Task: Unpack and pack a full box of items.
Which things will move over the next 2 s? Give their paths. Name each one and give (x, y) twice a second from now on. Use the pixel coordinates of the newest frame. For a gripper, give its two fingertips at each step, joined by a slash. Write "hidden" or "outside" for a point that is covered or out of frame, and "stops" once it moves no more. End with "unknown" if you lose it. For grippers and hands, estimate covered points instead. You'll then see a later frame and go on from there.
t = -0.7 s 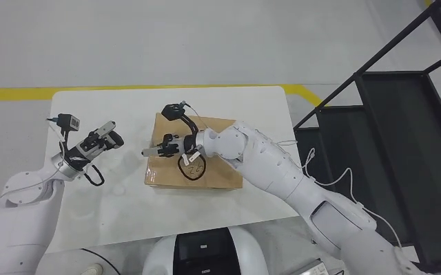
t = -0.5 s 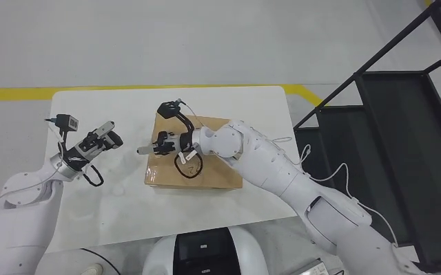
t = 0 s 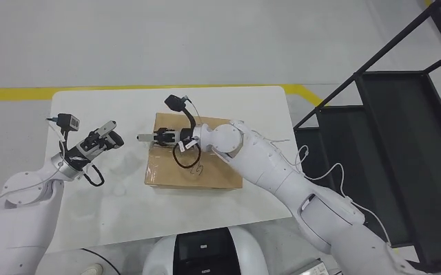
robot's left gripper: (122, 134)/(113, 123) (123, 134)/(114, 122) (125, 134)/(116, 122) (129, 134)/(121, 123) (120, 125)/(101, 112)
robot's right gripper: (138, 138)/(160, 137) (156, 133)/(174, 141) (181, 131)/(195, 146) (227, 123)/(231, 141) (285, 112)/(268, 125)

